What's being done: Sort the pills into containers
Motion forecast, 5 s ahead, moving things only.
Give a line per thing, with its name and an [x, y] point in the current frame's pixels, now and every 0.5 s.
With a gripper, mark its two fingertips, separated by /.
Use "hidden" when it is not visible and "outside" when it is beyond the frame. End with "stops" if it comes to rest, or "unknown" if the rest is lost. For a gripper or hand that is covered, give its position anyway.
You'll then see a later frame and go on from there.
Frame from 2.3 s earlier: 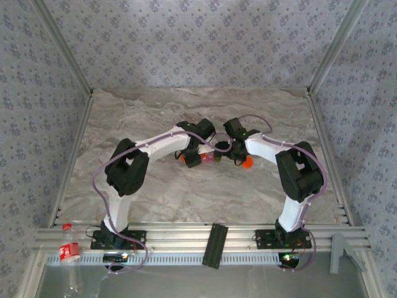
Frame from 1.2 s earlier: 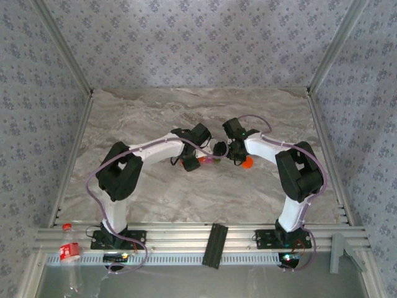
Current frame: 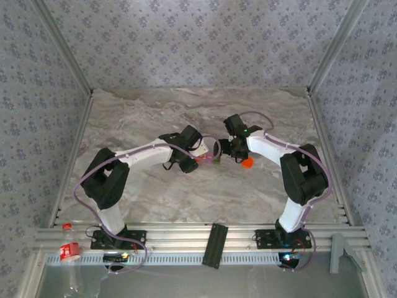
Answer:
orange pill bottle: [192, 159] [193, 155] [194, 141] [194, 128] [194, 115] [194, 109] [195, 110] [195, 111] [196, 112] [197, 115] [202, 132]
orange bottle cap: [247, 162] [247, 162] [247, 162] [247, 162] [247, 162] [247, 162] [247, 162] [247, 162] [246, 163] [247, 159] [246, 132]
robot's left gripper: [186, 157]/[192, 166] [187, 154]/[194, 163] [194, 140]/[202, 148] [195, 126]/[203, 134] [195, 112]/[204, 120] [196, 106]/[205, 114] [197, 108]/[206, 116] [197, 109]/[207, 117] [197, 108]/[207, 117] [198, 110]/[208, 119] [202, 128]/[210, 138]
robot's right gripper: [218, 153]/[236, 155] [223, 146]/[240, 150] [233, 142]/[254, 146] [240, 149]/[262, 154] [240, 157]/[260, 162] [241, 164]/[258, 166] [240, 160]/[255, 162] [239, 158]/[253, 160] [240, 162]/[253, 164] [242, 161]/[252, 163] [240, 131]/[251, 133]

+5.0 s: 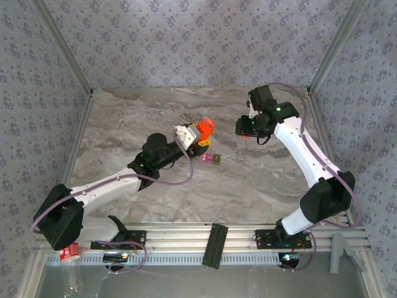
orange pill bottle: [202, 132] [204, 136] [205, 140] [207, 144] [205, 143] [206, 144] [205, 144] [204, 142] [205, 140] [205, 138] [203, 130]
orange bottle cap: [246, 132] [237, 133] [228, 135] [219, 137] [216, 138] [214, 139] [213, 138] [212, 135] [212, 133] [212, 130] [208, 121]
robot's left gripper: [202, 128]/[210, 138] [203, 137]/[210, 147] [204, 142]/[210, 152] [203, 142]/[209, 152] [204, 141]/[209, 152] [204, 142]/[209, 153] [203, 142]/[209, 153] [202, 140]/[208, 150] [203, 137]/[210, 147] [204, 135]/[211, 145] [203, 128]/[210, 138]
robot's right gripper: [240, 131]/[251, 132] [233, 125]/[242, 126] [224, 131]/[232, 131] [216, 137]/[224, 136] [213, 140]/[220, 139] [210, 141]/[217, 140] [208, 141]/[215, 140] [207, 137]/[214, 138] [205, 134]/[215, 136] [210, 126]/[223, 130] [215, 118]/[228, 123]

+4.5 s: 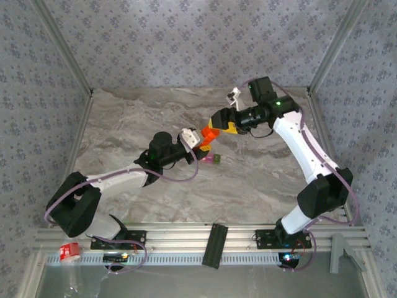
orange pill bottle: [205, 138] [203, 130] stops
orange bottle cap: [212, 130] [208, 121] [208, 121] [208, 122] [208, 122] [209, 123] [210, 125] [209, 124] stops
robot's right gripper: [210, 126]/[222, 130] [215, 118]/[229, 123] [206, 118]/[222, 120] [204, 123]/[219, 123] [205, 122]/[216, 123] [205, 123]/[214, 123] [208, 128]/[216, 127] [205, 126]/[213, 127] [204, 126]/[212, 127] [202, 125]/[213, 127] [200, 123]/[216, 127]

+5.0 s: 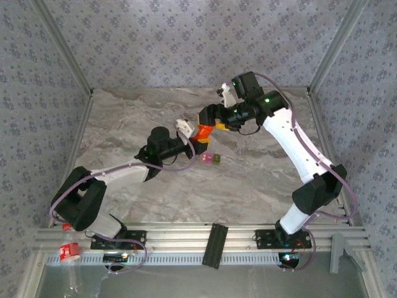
robot's right gripper: [200, 123]/[216, 127] [219, 115]/[234, 119] [208, 115]/[223, 116] [208, 118]/[221, 119] [207, 119]/[219, 120] [208, 120]/[217, 121] [204, 121]/[219, 121] [207, 119]/[221, 119] [208, 121]/[217, 121] [206, 123]/[215, 123] [204, 120]/[212, 123]

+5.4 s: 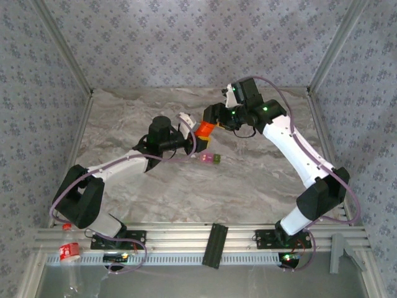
robot's right gripper: [204, 119]/[214, 123] [212, 113]/[229, 119] [212, 120]/[226, 118] [210, 123]/[222, 120] [209, 124]/[220, 121] [211, 125]/[218, 124] [208, 126]/[216, 128] [206, 124]/[217, 129] [218, 111]/[232, 116] [211, 119]/[225, 117] [209, 123]/[218, 121]

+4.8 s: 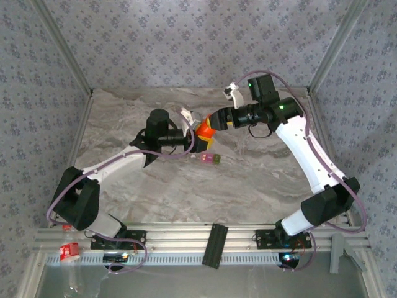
orange pill bottle: [205, 129] [206, 127] [208, 131] [210, 131] [210, 132] [211, 133] [211, 134] [210, 132] [209, 127] [208, 130] [208, 133]
robot's right gripper: [208, 123]/[221, 121] [210, 122]/[217, 121] [206, 122]/[214, 125] [210, 117]/[224, 125] [220, 114]/[234, 117] [211, 123]/[224, 122] [213, 125]/[220, 124] [209, 120]/[217, 122] [212, 112]/[225, 120] [216, 119]/[230, 120] [210, 127]/[222, 126]

